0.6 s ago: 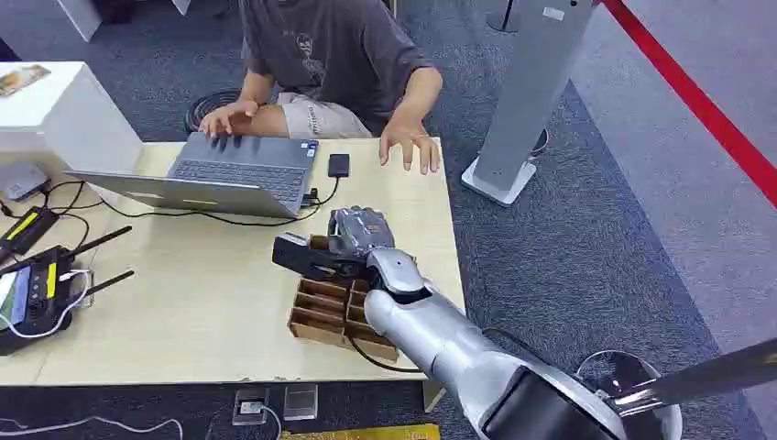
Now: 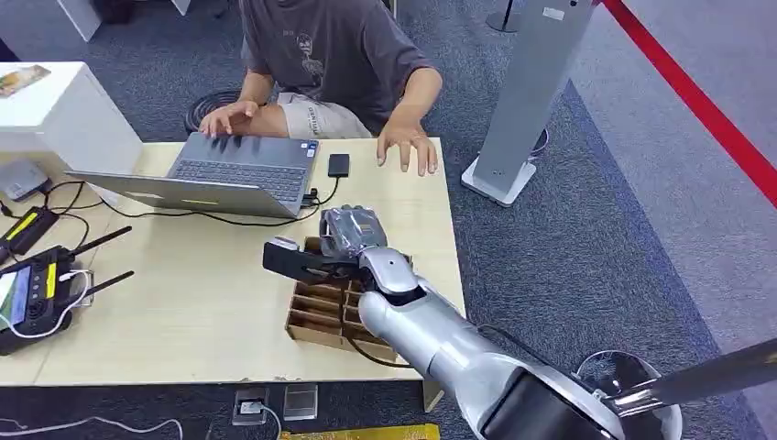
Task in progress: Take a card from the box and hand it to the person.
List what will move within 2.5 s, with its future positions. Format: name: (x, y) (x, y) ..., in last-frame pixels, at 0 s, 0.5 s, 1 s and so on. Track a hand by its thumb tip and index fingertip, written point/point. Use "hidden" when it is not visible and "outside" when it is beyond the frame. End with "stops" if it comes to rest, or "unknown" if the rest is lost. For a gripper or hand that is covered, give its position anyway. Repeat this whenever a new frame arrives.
small brown card: hidden hidden (322, 174) (337, 129) hidden hidden
robot hand: (324, 238)/(327, 222) (317, 233)/(319, 216) (306, 189)/(310, 173) (315, 118)/(321, 101) (331, 110)/(335, 90) (341, 148)/(344, 125)
human hand on the right: (380, 164)/(404, 170) (376, 156)/(399, 159) (351, 136)/(372, 148) (334, 142)/(348, 159) (333, 140)/(346, 155) (338, 124)/(353, 141)

